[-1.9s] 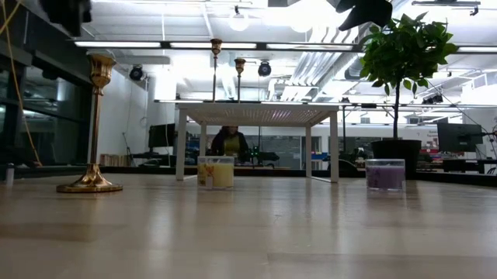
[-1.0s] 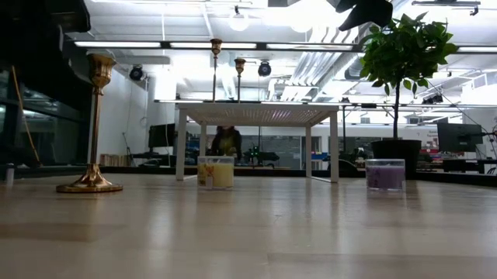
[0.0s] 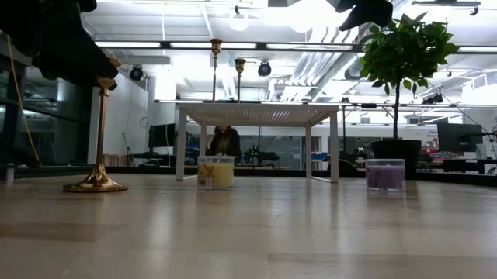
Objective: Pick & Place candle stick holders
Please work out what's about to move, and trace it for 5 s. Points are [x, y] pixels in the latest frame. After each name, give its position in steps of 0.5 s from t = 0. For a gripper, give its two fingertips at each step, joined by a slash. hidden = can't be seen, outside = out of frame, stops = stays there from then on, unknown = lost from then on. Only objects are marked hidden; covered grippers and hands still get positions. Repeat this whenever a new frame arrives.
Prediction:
brass candlestick holder: [99, 125] [104, 119] [136, 81] [184, 36] [212, 33] [221, 60] [224, 58] [230, 66] [228, 73] stops
robot's left gripper: [117, 84]/[117, 73] [118, 80]/[119, 75] [141, 41]/[143, 33] outside [208, 8]/[213, 3] [219, 37]/[225, 34] [227, 35]/[233, 33] [232, 49]/[238, 47] [228, 52]/[235, 49] [229, 58]/[237, 56] [229, 58]/[237, 56]

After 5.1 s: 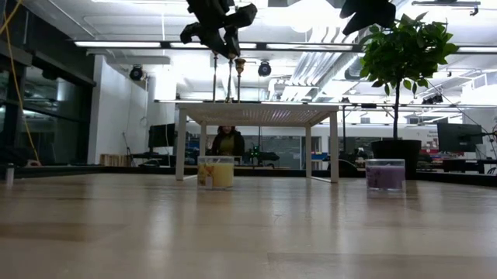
robot's left gripper: [230, 58]/[237, 56] [228, 59]/[242, 56] [226, 48]/[240, 44] [214, 29]/[228, 24] [194, 11]/[207, 5] [164, 9]/outside [148, 16]/outside [133, 40]/[130, 16] [126, 66]/[123, 46] [123, 87]/[121, 69] [122, 96]/[120, 79]
robot's right gripper: [340, 19]/[343, 34] [340, 20]/[344, 34] [345, 24]/[348, 38] [348, 26]/[352, 40] [351, 29]/[357, 43] [363, 33]/[372, 48] [393, 72]/[408, 86] [396, 113]/[416, 125] [389, 122]/[408, 133] [396, 115]/[410, 126] [397, 112]/[414, 124]

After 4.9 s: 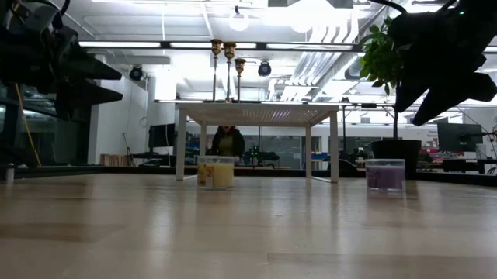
robot's right gripper: [398, 112]/[415, 124] [385, 114]/[405, 125] [385, 118]/[406, 130] [392, 130]/[410, 145] [426, 155]/[438, 167] [418, 156]/[422, 163] [418, 184]/[420, 184] [400, 194]/[403, 190] [381, 189]/[389, 185] [364, 188]/[371, 184] [366, 190]/[371, 188]

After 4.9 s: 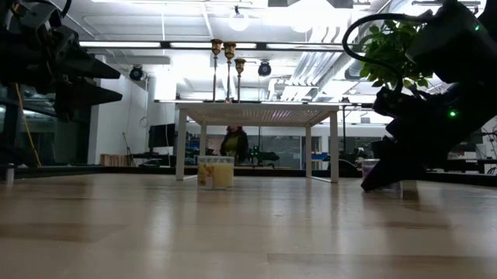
purple candle in glass: [381, 175] [381, 160] [357, 116] [332, 73] [312, 55] [300, 75] [287, 96] [283, 104] [283, 105] [280, 106] [277, 106]
robot's right gripper: [365, 190]/[371, 188] [364, 172]/[368, 175] [343, 107]/[340, 118] [319, 54]/[312, 63] [302, 65]/[304, 69] [280, 84]/[288, 87] [266, 104]/[277, 107] [266, 113]/[278, 116] [265, 112]/[278, 114] [262, 114]/[274, 117] [259, 114]/[269, 117]

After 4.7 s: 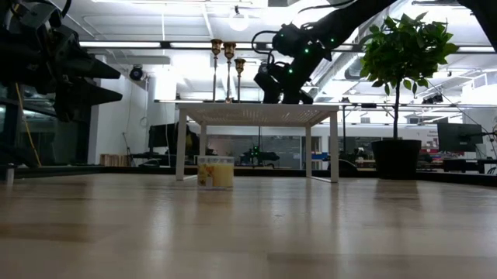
robot's right gripper: [261, 114]/[272, 117] [258, 114]/[269, 117] [257, 114]/[267, 117] [259, 102]/[271, 106] [274, 77]/[283, 84] [282, 62]/[285, 73] [282, 54]/[275, 70] [273, 99]/[274, 106] [239, 124]/[250, 131] [223, 130]/[243, 139] [221, 136]/[243, 144]

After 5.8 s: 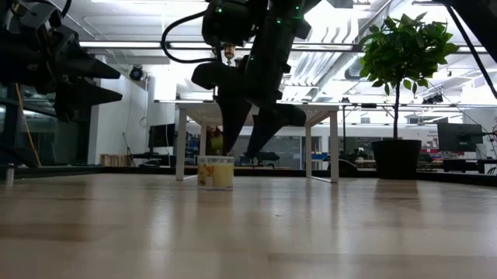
yellow candle in glass: [216, 173] [217, 173] [217, 173] [223, 169] [235, 136] [270, 82] [298, 73] [304, 91] [299, 96] stops
robot's right gripper: [229, 149]/[250, 156] [230, 156]/[246, 161] [233, 159]/[243, 162] [236, 162]/[238, 163] [240, 135]/[241, 135] [280, 70]/[280, 70] [308, 70]/[308, 70] [307, 84]/[307, 84] [303, 91]/[303, 91] [300, 96]/[300, 96] [302, 96]/[302, 96]

